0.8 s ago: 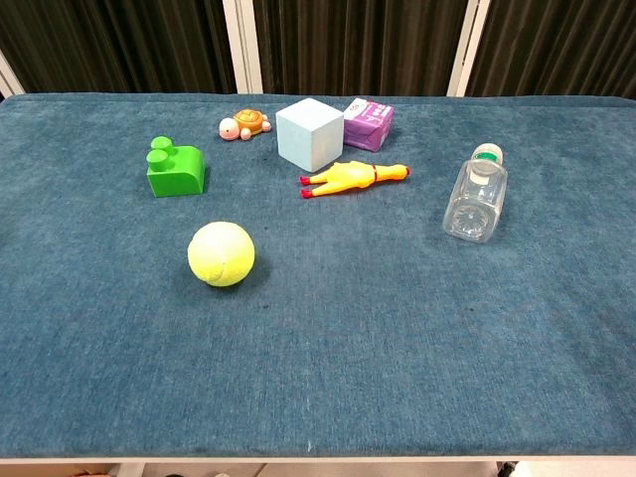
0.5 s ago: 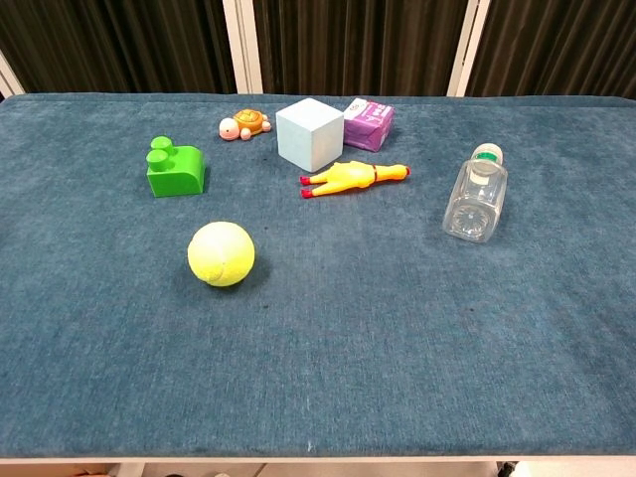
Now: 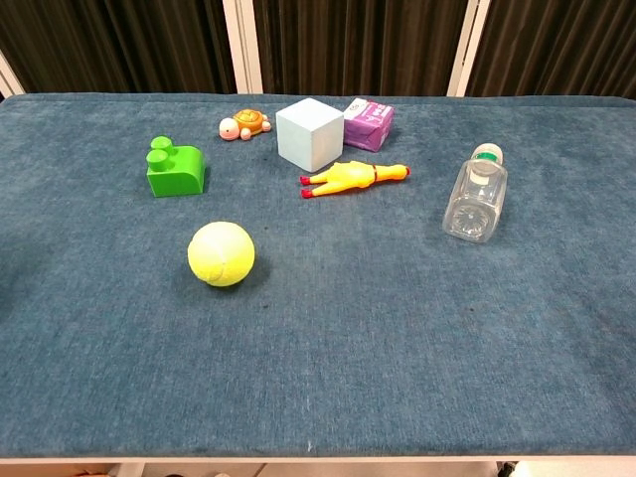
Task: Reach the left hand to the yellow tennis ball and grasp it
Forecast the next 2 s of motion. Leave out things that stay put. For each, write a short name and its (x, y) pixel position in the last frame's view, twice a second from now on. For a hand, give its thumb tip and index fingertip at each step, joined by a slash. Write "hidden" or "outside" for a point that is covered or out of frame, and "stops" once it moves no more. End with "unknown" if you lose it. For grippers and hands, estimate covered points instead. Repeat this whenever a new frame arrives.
yellow tennis ball: (221, 253) (221, 253) (221, 253) (221, 253) (210, 217)
left robot hand: outside (75, 301)/(138, 171) (183, 310)/(245, 198) (213, 299)/(266, 220) (208, 254)/(244, 193)

